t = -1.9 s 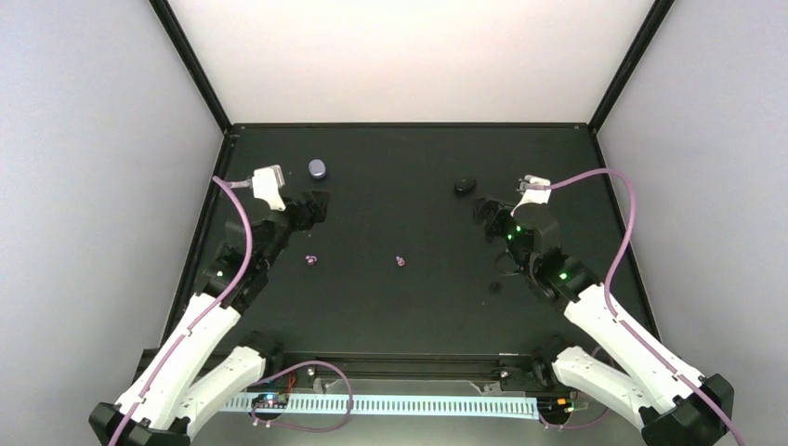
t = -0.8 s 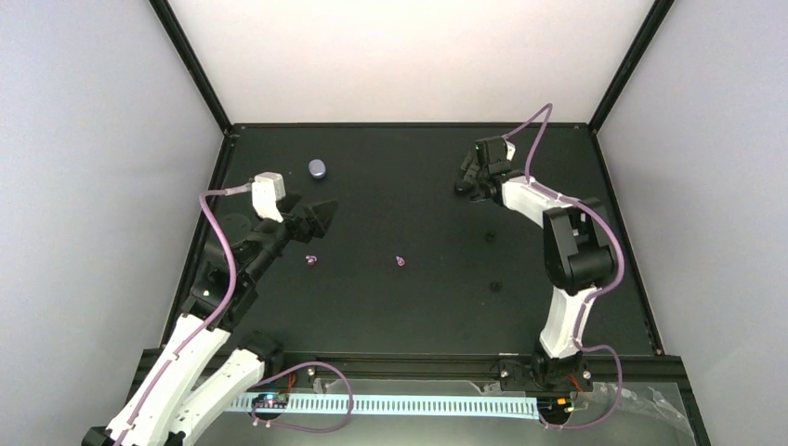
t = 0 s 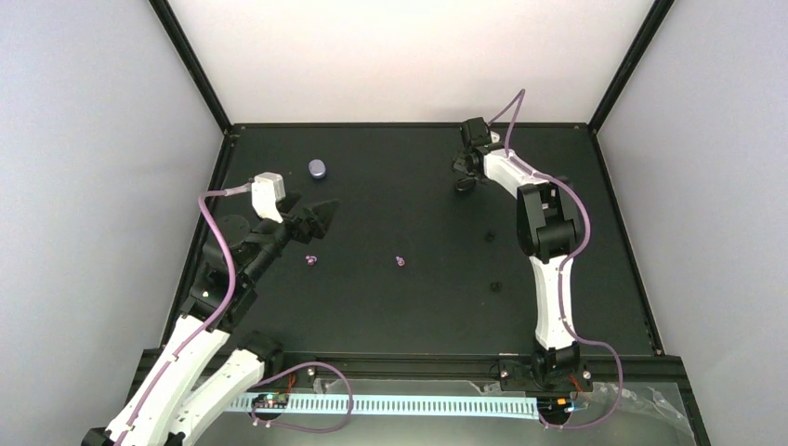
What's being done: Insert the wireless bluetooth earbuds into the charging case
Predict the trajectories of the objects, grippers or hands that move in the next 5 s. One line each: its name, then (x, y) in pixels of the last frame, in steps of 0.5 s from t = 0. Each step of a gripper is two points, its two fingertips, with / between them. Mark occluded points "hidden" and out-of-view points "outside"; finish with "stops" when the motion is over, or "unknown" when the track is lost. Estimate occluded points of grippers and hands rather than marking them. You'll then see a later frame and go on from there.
right gripper: (454, 168)/(478, 177) (454, 173)/(476, 183) (450, 186)/(472, 194) (447, 193)/(469, 197) (448, 186)/(471, 193) (449, 191)/(469, 197) (434, 238)/(452, 240) (423, 281)/(439, 278) (422, 287)/(438, 282) stops

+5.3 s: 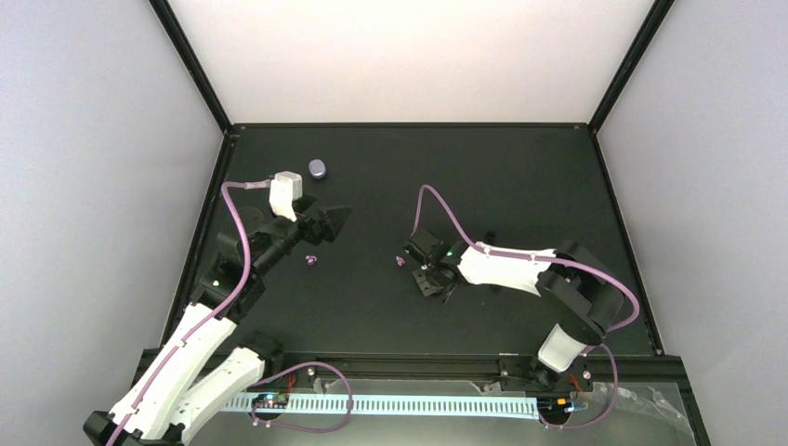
black charging case: hidden hidden hidden hidden hidden hidden hidden hidden (399, 261) (406, 259) (414, 253)
left gripper: (352, 208)/(315, 197) (364, 218)/(333, 199) (379, 235)/(357, 215) (393, 254)/(381, 232) (408, 273)/(406, 250) (413, 274)/(412, 252) (416, 272)/(414, 251) (412, 269)/(411, 251) (406, 269)/(411, 257) (412, 268)/(416, 255) (420, 260)/(420, 247)
right gripper: (426, 292)/(442, 287) (418, 278)/(425, 266) (414, 278)/(421, 264) (412, 281)/(419, 266) (410, 283)/(417, 267) (405, 279)/(412, 262) (403, 276)/(411, 259) (412, 274)/(424, 252) (420, 274)/(442, 236) (414, 285)/(431, 248) (416, 269)/(429, 247)

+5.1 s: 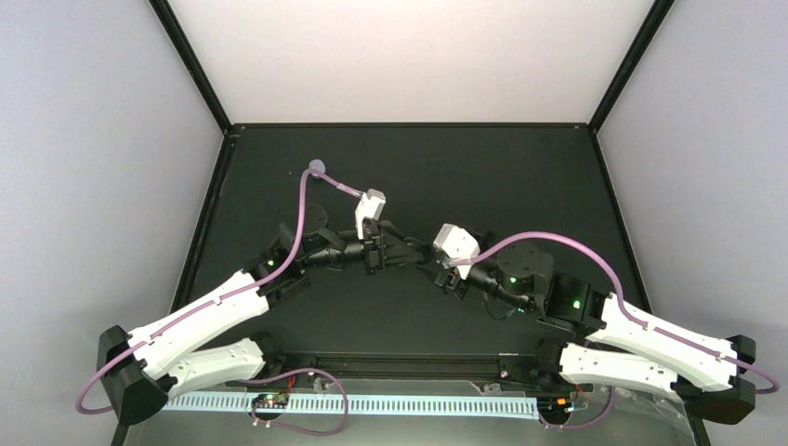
black charging case: (416, 251) (415, 250) (415, 248) (410, 247) (402, 245) (397, 255) (392, 264) stops
left gripper: (422, 257)/(421, 245) (422, 257)/(420, 245) (421, 256)/(420, 244) (415, 255)/(415, 244) (405, 255)/(407, 243) (401, 266)/(402, 255) (397, 277)/(398, 268) (396, 278)/(397, 270) stops
right gripper: (416, 265)/(428, 246) (413, 263)/(424, 248) (415, 261)/(424, 247) (418, 263)/(434, 240) (421, 268)/(450, 228) (412, 270)/(437, 229) (402, 272)/(423, 229) (401, 264)/(426, 224) (404, 260)/(429, 221) (403, 262)/(419, 233) (403, 265)/(407, 246)

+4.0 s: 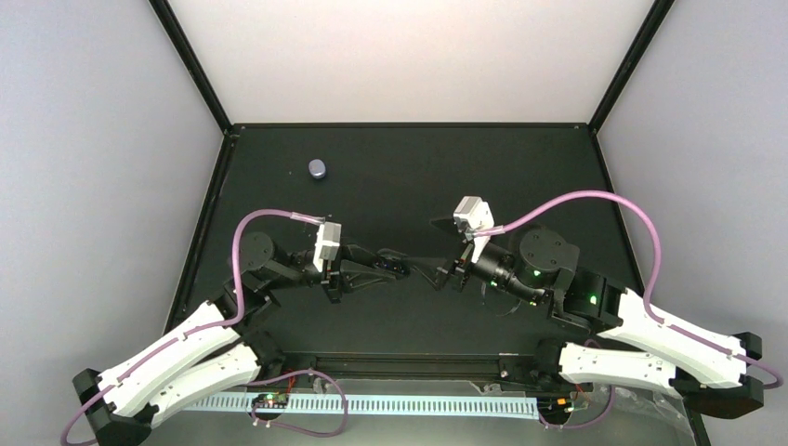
right gripper: (404, 260)/(430, 221) (403, 263)/(418, 234) (403, 265)/(406, 247) (403, 267)/(397, 257) (404, 266)/(398, 257) stops

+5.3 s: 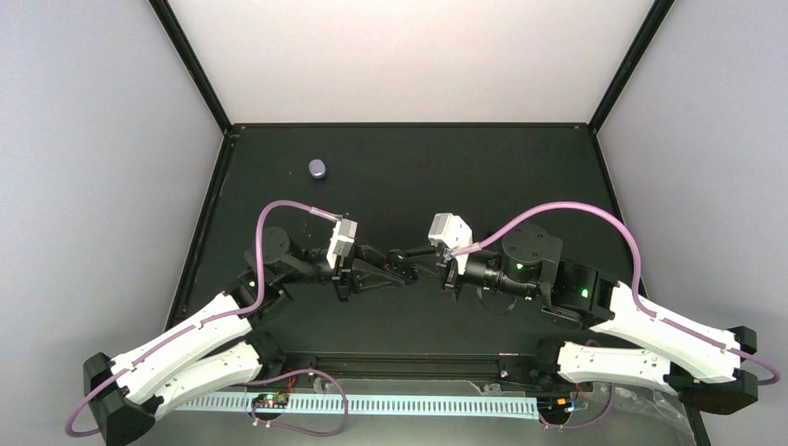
black charging case: (400, 266) (397, 266) (395, 265) (385, 255) (374, 243) (370, 242) (366, 252) stops
left gripper: (404, 282)/(405, 274) (401, 282)/(402, 273) (398, 281)/(400, 272) (389, 271)/(388, 261) (382, 260)/(379, 248) (379, 258)/(376, 246) (375, 268)/(373, 256) stops
right gripper: (410, 264)/(403, 254) (406, 264)/(407, 245) (402, 264)/(411, 237) (428, 228)/(452, 207) (459, 220)/(482, 207) (475, 242)/(486, 227) (482, 248)/(489, 229) (484, 259)/(494, 241) (481, 272)/(496, 258) (475, 279)/(492, 273) (469, 284)/(488, 286)

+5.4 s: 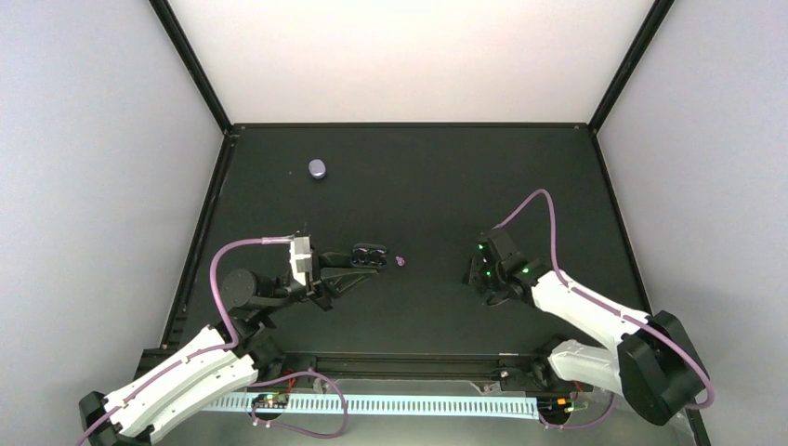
black charging case: (369, 255) (369, 255) (369, 255) (371, 255) (371, 255) (371, 255) (371, 255) (371, 255) (379, 263) (392, 277) (392, 278)
black earbud: hidden hidden hidden hidden hidden hidden hidden hidden hidden (453, 261) (416, 293)
left gripper: (378, 272)/(374, 259) (378, 272)/(374, 259) (378, 272)/(374, 259) (379, 272)/(376, 259) (379, 272)/(376, 259) (379, 272)/(376, 259) (379, 272)/(376, 259) (379, 272)/(376, 259) (384, 280)/(383, 269) (394, 293)/(395, 283) (393, 294)/(394, 285)
right gripper: (465, 282)/(486, 290) (468, 283)/(488, 290) (470, 285)/(489, 290) (472, 286)/(490, 290) (476, 287)/(492, 289) (481, 289)/(496, 288) (485, 290)/(497, 287) (487, 289)/(497, 286) (465, 253)/(468, 248) (453, 265)/(454, 259) (416, 296)/(417, 291)

